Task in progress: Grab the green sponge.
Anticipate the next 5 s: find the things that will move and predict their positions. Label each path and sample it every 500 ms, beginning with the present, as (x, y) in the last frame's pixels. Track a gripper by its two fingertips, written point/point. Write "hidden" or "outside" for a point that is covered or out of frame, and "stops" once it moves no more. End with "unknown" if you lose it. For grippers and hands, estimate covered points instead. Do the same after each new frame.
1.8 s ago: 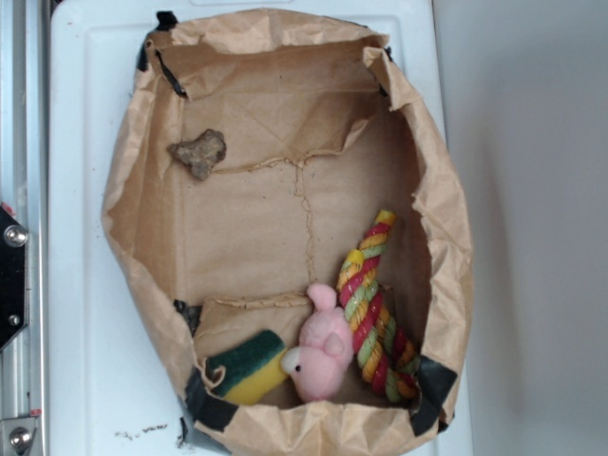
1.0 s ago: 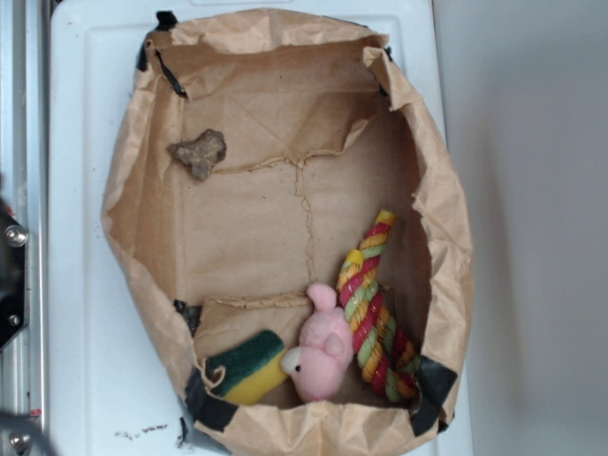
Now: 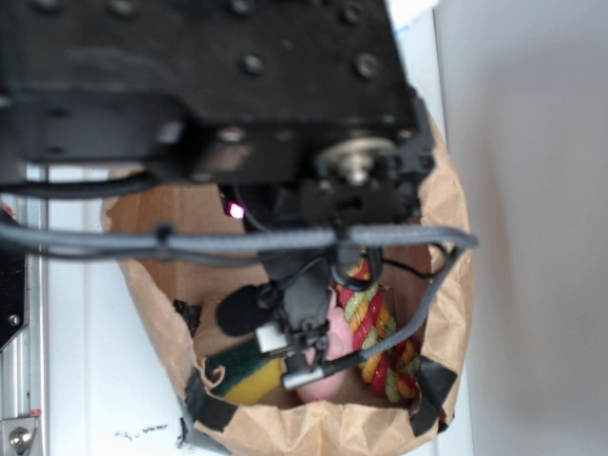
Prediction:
green and yellow sponge: (246, 369) (246, 369) (246, 369) (246, 369) (246, 369) (246, 369) (246, 369) (247, 371) (248, 376) (253, 376) (258, 374)
pink plush toy: (319, 348) (319, 348) (319, 348) (319, 348) (319, 348) (319, 348) (320, 351) (322, 364) (323, 383) stops
black robot gripper: (237, 212)/(266, 299) (236, 244)/(269, 320) (215, 259)/(254, 330) (212, 270)/(247, 338) (201, 275)/(236, 337) (197, 280)/(234, 337) (200, 298)/(235, 351) (208, 318)/(238, 369) (219, 338)/(243, 388) (233, 341)/(257, 392) (246, 341)/(274, 390)

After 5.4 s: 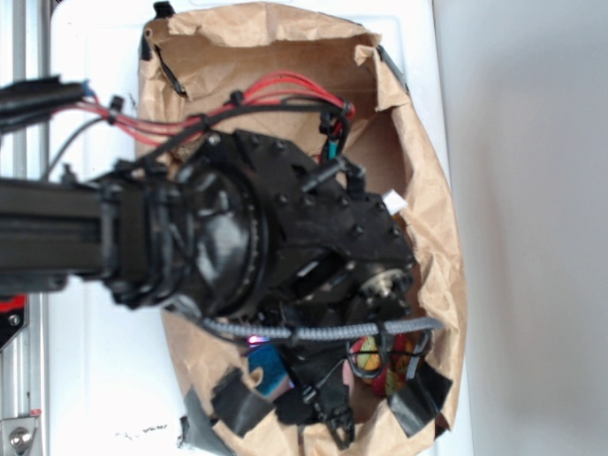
green and yellow sponge: (262, 371) (267, 371) (267, 371) (267, 370) (266, 370) (259, 337) (257, 313) (260, 308) stops
pink plush toy: (327, 380) (328, 380) (327, 379) (327, 378) (327, 377) (320, 362) (316, 353) stops
black robot gripper: (257, 342)/(287, 390) (266, 343)/(291, 387) (264, 346)/(286, 384) (262, 349)/(282, 382) (261, 350)/(281, 382) (245, 288)/(259, 309) (239, 241)/(250, 257) (243, 228)/(256, 247) (245, 241)/(261, 270) (247, 258)/(266, 299) (249, 276)/(271, 328)

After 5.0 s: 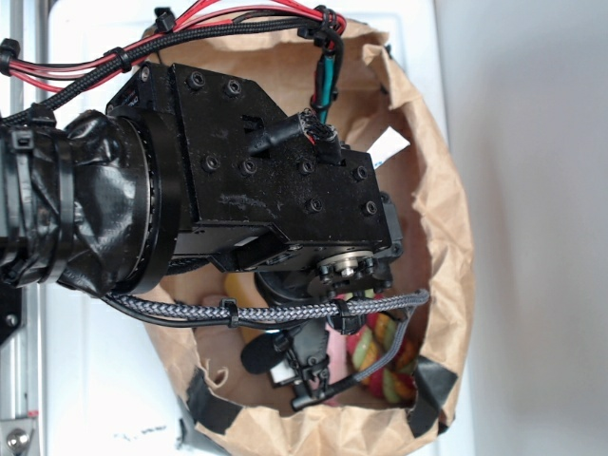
green and yellow sponge: (260, 308) (260, 308) (260, 308) (260, 308) (261, 309) (264, 312) (265, 314) (269, 318) (272, 322) (269, 309) (264, 294)
black robot gripper: (249, 276)/(271, 328) (247, 290)/(266, 345) (250, 288)/(268, 344) (256, 288)/(273, 345) (266, 289)/(281, 343) (279, 289)/(293, 338) (287, 289)/(300, 334) (285, 296)/(297, 332) (284, 303)/(293, 329) (270, 284)/(280, 307) (256, 256)/(269, 285)

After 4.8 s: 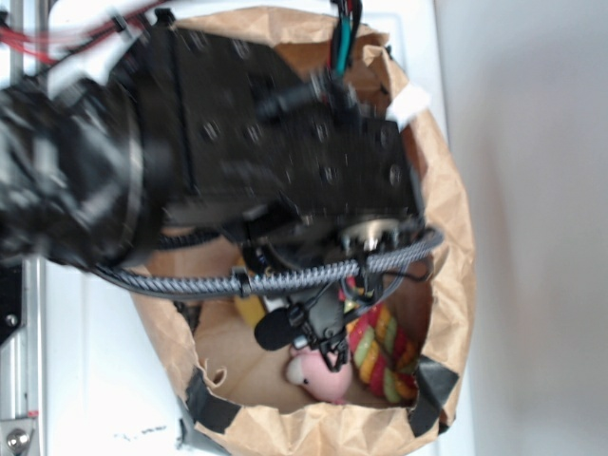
green and yellow sponge: (264, 294) (264, 294) (264, 294) (264, 294) (264, 294) (264, 294) (267, 292) (270, 285) (260, 286) (251, 294) (254, 297)
pink plush toy: (318, 351) (318, 351) (318, 351) (318, 351) (318, 351) (318, 351) (320, 351) (316, 351) (299, 360) (289, 366) (294, 364)
black robot gripper: (257, 261)/(269, 287) (256, 249)/(270, 281) (243, 251)/(266, 283) (254, 251)/(299, 292) (259, 250)/(315, 295) (254, 245)/(307, 288) (258, 249)/(308, 291) (268, 247)/(309, 285) (262, 256)/(294, 283) (253, 265)/(281, 285) (258, 266)/(284, 286)

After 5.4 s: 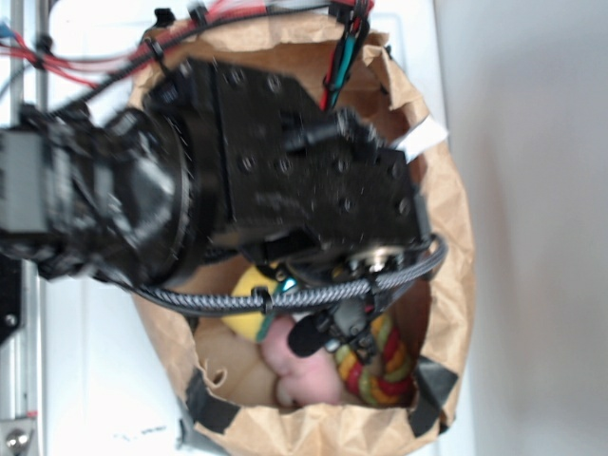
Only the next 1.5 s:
green and yellow sponge: (256, 299) (267, 271) (239, 246) (207, 233)
black robot gripper: (262, 266)/(287, 286) (279, 232)/(305, 254) (248, 213)/(271, 247) (214, 199)/(237, 237)

